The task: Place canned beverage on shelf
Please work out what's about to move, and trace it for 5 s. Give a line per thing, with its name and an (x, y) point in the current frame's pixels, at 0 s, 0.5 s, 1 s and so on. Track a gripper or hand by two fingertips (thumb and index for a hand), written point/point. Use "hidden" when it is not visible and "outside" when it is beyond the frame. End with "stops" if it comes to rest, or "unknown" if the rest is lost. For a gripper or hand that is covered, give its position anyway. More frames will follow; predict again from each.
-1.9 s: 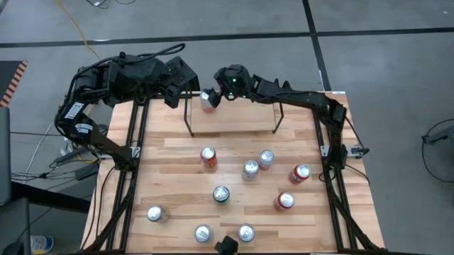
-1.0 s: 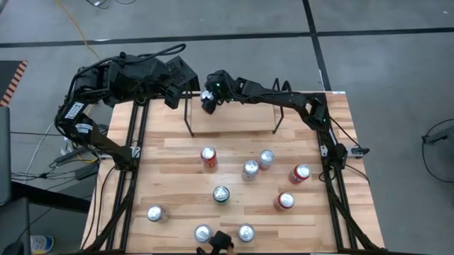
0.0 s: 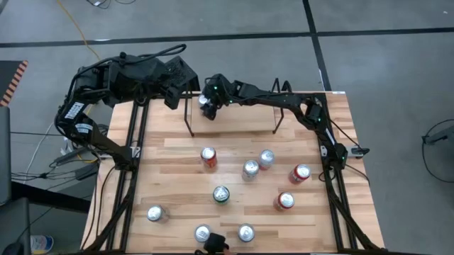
silver and pink beverage can: (206, 103) (205, 101) (208, 98) (211, 96) (214, 94) (211, 94) (222, 84) (219, 90) (218, 95) stops
hand on the right: outside (219, 254)/(223, 242) (225, 249)/(229, 236) (230, 245)/(236, 230) (236, 240)/(242, 225) (233, 239)/(239, 223) (252, 228)/(261, 212) (246, 231)/(254, 214) (242, 233)/(250, 217) (241, 236)/(248, 220) (239, 237)/(246, 222)
robot's right gripper: (202, 107)/(206, 97) (202, 102)/(205, 91) (203, 101)/(202, 89) (213, 98)/(211, 87) (215, 95)/(212, 84) (212, 95)/(210, 84) (222, 86)/(220, 75) (223, 92)/(221, 81) (219, 98)/(215, 88) stops

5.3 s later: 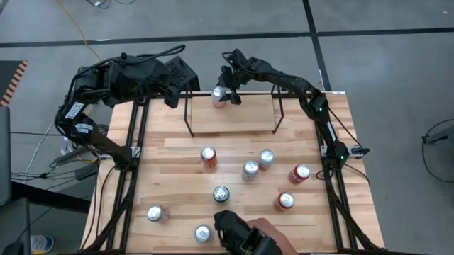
hand on the right: (238, 237)/(245, 222) (235, 237)/(238, 221) (232, 237)/(231, 219) (233, 238)/(232, 219) (234, 239)/(236, 219) outside outside outside outside outside outside
robot's left gripper: (169, 75)/(185, 85) (168, 74)/(184, 83) (167, 75)/(183, 84) (167, 75)/(183, 84) (167, 75)/(183, 84) (166, 72)/(183, 81) (202, 71)/(215, 83) (211, 66)/(223, 77) (194, 60)/(205, 74) (194, 57)/(202, 72) (220, 68)/(226, 81)
robot's right gripper: (219, 100)/(216, 88) (219, 100)/(216, 88) (218, 102)/(215, 89) (217, 101)/(215, 88) (215, 99)/(214, 82) (225, 78)/(228, 59) (269, 77)/(272, 57) (270, 93)/(272, 79) (252, 84)/(259, 80) (239, 80)/(240, 79) (259, 72)/(259, 71)

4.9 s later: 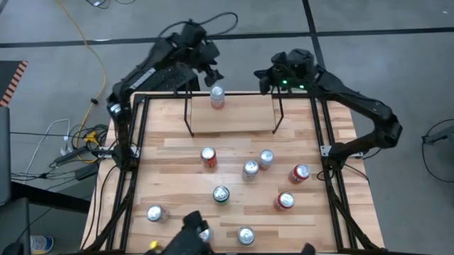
silver and pink beverage can: (218, 98) (218, 98) (218, 98) (218, 98) (218, 98) (218, 98) (218, 98) (218, 98) (215, 97) (209, 98) (205, 98)
hand on the left: outside outside (201, 242)/(198, 225) (199, 238)/(197, 220) (197, 237)/(196, 219) (197, 237)/(196, 219) (198, 236)/(196, 219) (199, 236)/(196, 220) (198, 236)/(193, 221) (190, 238)/(184, 222) (183, 242)/(178, 225)
robot's left gripper: (217, 64)/(224, 76) (220, 77)/(224, 91) (221, 81)/(223, 95) (221, 79)/(222, 93) (222, 77)/(223, 91) (220, 82)/(220, 95) (218, 85)/(219, 98) (218, 84)/(218, 97) (215, 87)/(215, 97) (210, 86)/(211, 96) (203, 86)/(204, 96)
robot's right gripper: (255, 72)/(255, 72) (263, 77)/(268, 72) (262, 81)/(269, 72) (263, 84)/(270, 75) (263, 84)/(270, 75) (263, 86)/(269, 77) (263, 86)/(269, 77) (263, 86)/(269, 77) (263, 86)/(270, 77) stops

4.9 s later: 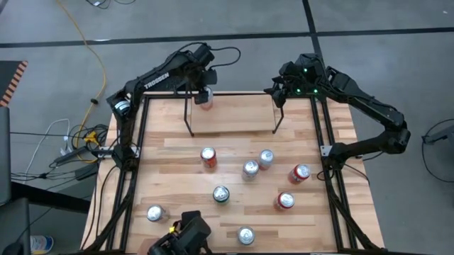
hand on the left: (184, 240)/(179, 224) (177, 247)/(173, 229) (176, 247)/(171, 228) (175, 246)/(170, 227) (168, 249)/(163, 229) outside outside outside outside outside outside
robot's left gripper: (206, 86)/(207, 96) (203, 88)/(204, 98) (201, 87)/(203, 99) (201, 85)/(203, 99) (198, 79)/(201, 93) (196, 87)/(199, 102) (184, 123)/(188, 138) (179, 152)/(180, 171) (174, 179)/(171, 200) (195, 207)/(192, 228) (206, 228)/(201, 249)
robot's right gripper: (264, 89)/(271, 80) (264, 89)/(271, 80) (264, 89)/(271, 80) (263, 91)/(269, 83) (262, 93)/(268, 84) (263, 97)/(269, 87) (259, 108)/(263, 98) (250, 129)/(254, 120) (236, 178)/(235, 165) (237, 208)/(234, 194) (239, 213)/(236, 198)

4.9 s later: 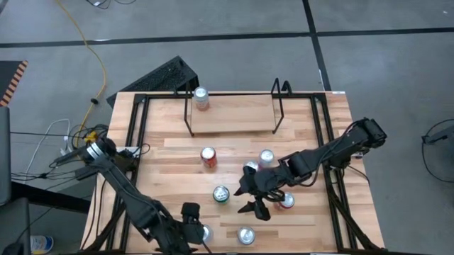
silver and pink beverage can: (204, 233) (204, 233) (204, 233) (204, 233) (204, 233) (204, 233) (204, 233) (203, 233) (203, 231) (201, 222) (199, 209)
robot's left gripper: (204, 228)/(199, 249) (209, 228)/(202, 248) (210, 227)/(200, 246) (208, 227)/(197, 245) (208, 227)/(197, 244) (211, 227)/(200, 244) (211, 227)/(200, 243) (210, 228)/(198, 244) (211, 227)/(199, 241) (210, 222)/(202, 234) (203, 204)/(200, 218)

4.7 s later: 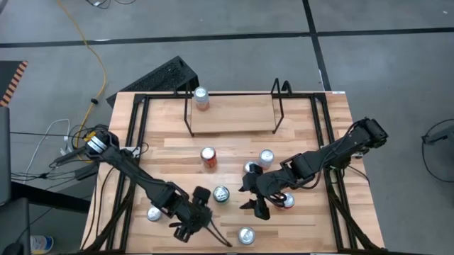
silver and pink beverage can: (201, 219) (198, 203) (196, 183) (198, 156) (199, 130) (202, 115) (201, 109) (203, 109) (204, 111) (203, 110) (201, 108)
robot's left gripper: (208, 213)/(201, 226) (202, 196)/(201, 210) (198, 177)/(199, 191) (194, 150)/(197, 163) (195, 117)/(198, 130) (202, 102)/(204, 114) (200, 97)/(203, 107) (204, 96)/(206, 106) (204, 100)/(206, 110) (203, 98)/(205, 108) (200, 94)/(203, 105)
robot's right gripper: (240, 207)/(239, 192) (246, 206)/(244, 192) (257, 185)/(256, 170) (260, 178)/(260, 164) (253, 157)/(256, 144) (251, 149)/(255, 137) (252, 149)/(256, 137) (252, 148)/(256, 137) (251, 143)/(257, 132) stops

